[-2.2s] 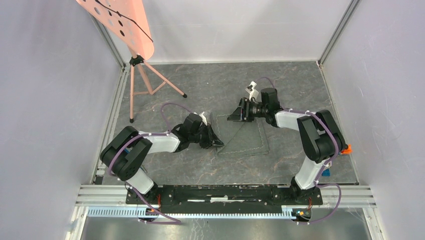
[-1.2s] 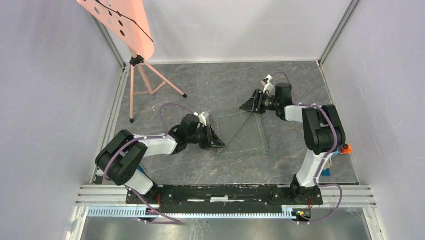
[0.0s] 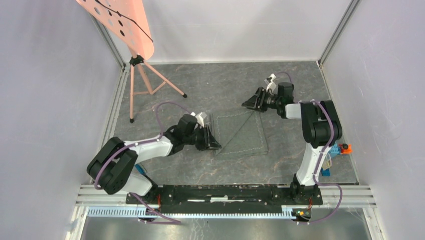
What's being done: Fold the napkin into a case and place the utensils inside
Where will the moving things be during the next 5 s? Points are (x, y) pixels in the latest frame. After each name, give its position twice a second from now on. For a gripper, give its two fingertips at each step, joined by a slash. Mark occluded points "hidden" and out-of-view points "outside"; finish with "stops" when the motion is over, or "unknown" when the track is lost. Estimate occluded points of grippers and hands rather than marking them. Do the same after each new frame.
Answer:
robot's left gripper: (219, 148)/(221, 147) (219, 154)/(220, 153) (219, 154)/(220, 154) (219, 155)/(220, 154) (219, 155)/(219, 154) (219, 155)/(219, 155) (216, 151)/(220, 150) (207, 144)/(215, 142) (199, 146)/(208, 143) (194, 145)/(204, 142) (194, 145)/(203, 142)
robot's right gripper: (243, 105)/(248, 107) (238, 114)/(243, 116) (237, 111)/(243, 113) (224, 137)/(230, 138) (230, 128)/(236, 129) (238, 114)/(244, 115) (234, 121)/(243, 118) (248, 149)/(251, 147) (230, 148)/(241, 139) (227, 153)/(232, 148) (227, 155)/(232, 150)

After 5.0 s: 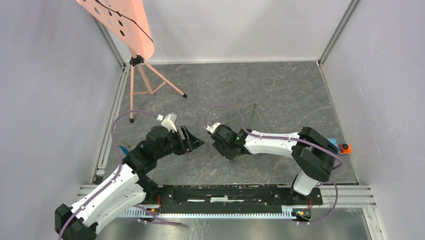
grey cloth napkin: (242, 134) (242, 134) (242, 134) (242, 134) (242, 134) (229, 139) (200, 151) (178, 157) (199, 148) (203, 144) (204, 143)
robot's left gripper: (194, 145)/(203, 142) (192, 145)/(202, 142) (197, 147)/(206, 140) (212, 143)/(219, 135) (218, 134)/(221, 129) (215, 133)/(215, 133) (171, 137)/(171, 137) (192, 130)/(192, 130) (219, 125)/(219, 125) (209, 114)/(219, 113) (201, 132)/(210, 130)
robot's right gripper: (227, 156)/(232, 151) (229, 152)/(229, 152) (228, 152)/(228, 152) (229, 151)/(229, 151) (229, 150)/(229, 150) (228, 152)/(228, 152) (184, 167)/(184, 167) (206, 153)/(206, 153) (228, 150)/(229, 149) (232, 157)/(241, 151) (231, 155)/(239, 150)

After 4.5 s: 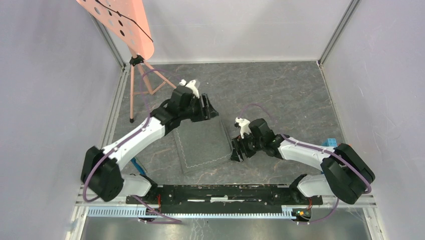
grey cloth napkin: (203, 144) (205, 143) (206, 143) (207, 144) (207, 144) (207, 144) (207, 144) (208, 143) (211, 142) (220, 141) (221, 141)
robot's left gripper: (208, 116)/(218, 114) (201, 131)/(210, 129) (183, 130)/(192, 126) (170, 133)/(177, 128) (172, 133)/(178, 129) (172, 136)/(175, 134) (170, 136)/(173, 133) (178, 132)/(181, 130) (181, 131)/(183, 129) (180, 129)/(187, 124) (171, 127)/(180, 122)
robot's right gripper: (231, 158)/(240, 151) (232, 154)/(239, 150) (231, 146)/(243, 140) (215, 118)/(225, 114) (214, 115)/(220, 113) (218, 113)/(219, 113) (218, 113)/(221, 111) (216, 117)/(221, 114) (232, 148)/(232, 148) (242, 142)/(250, 138) (213, 164)/(224, 153)

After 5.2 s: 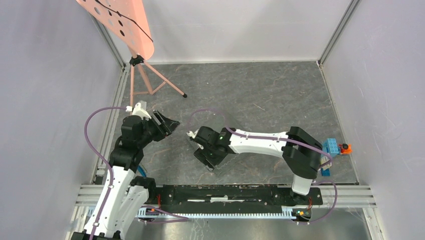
robot's left gripper: (169, 127)/(178, 122) (170, 128)/(179, 123) (170, 129)/(179, 124) (178, 142)/(187, 132) (195, 151)/(201, 140) (196, 139)/(197, 138) (204, 130)/(204, 130) (209, 128)/(209, 128) (196, 133)/(206, 126) (194, 134)/(206, 124) (199, 132)/(207, 126)
robot's right gripper: (210, 168)/(219, 159) (212, 173)/(220, 164) (218, 165)/(218, 165) (218, 165)/(218, 165) (219, 159)/(219, 159) (221, 161)/(221, 161) (225, 158)/(225, 158) (231, 156)/(231, 156) stops

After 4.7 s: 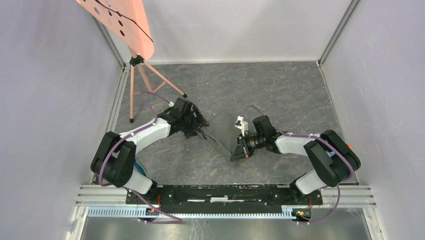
robot's left gripper: (197, 133)/(208, 125) (202, 129)/(204, 128) (207, 123)/(207, 123) (207, 122)/(207, 122) (207, 122)/(207, 122) (207, 122)/(207, 122) (209, 122)/(211, 120) (203, 122)/(214, 116) (208, 125)/(211, 124) (212, 124)/(215, 123) (210, 125)/(215, 123)
robot's right gripper: (231, 159)/(231, 159) (231, 159)/(231, 159) (232, 156)/(232, 155) (229, 150)/(236, 142) (225, 156)/(234, 142) (233, 149)/(236, 145) (238, 147)/(238, 147) (236, 149)/(238, 148) (239, 147)/(241, 146) (239, 147)/(240, 146) (233, 149)/(239, 145)

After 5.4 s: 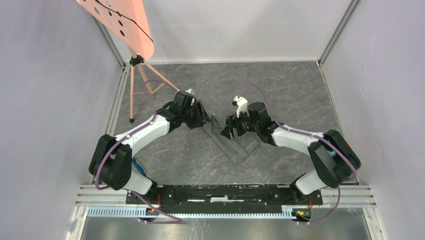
robot's left gripper: (203, 124)/(211, 121) (198, 134)/(206, 131) (199, 134)/(207, 131) (203, 126)/(208, 124) (210, 123)/(212, 122) (210, 125)/(211, 124) (210, 125)/(211, 124) (211, 125)/(212, 125) (211, 126)/(214, 125) (214, 124)/(216, 123) (214, 122)/(219, 120)
robot's right gripper: (221, 133)/(231, 126) (212, 121)/(218, 118) (211, 120)/(211, 120) (211, 123)/(216, 121) (217, 134)/(221, 131) (222, 155)/(226, 152) (223, 155)/(227, 151) (227, 163)/(231, 159) (231, 163)/(236, 157) (234, 154)/(238, 152) (234, 154)/(239, 151)

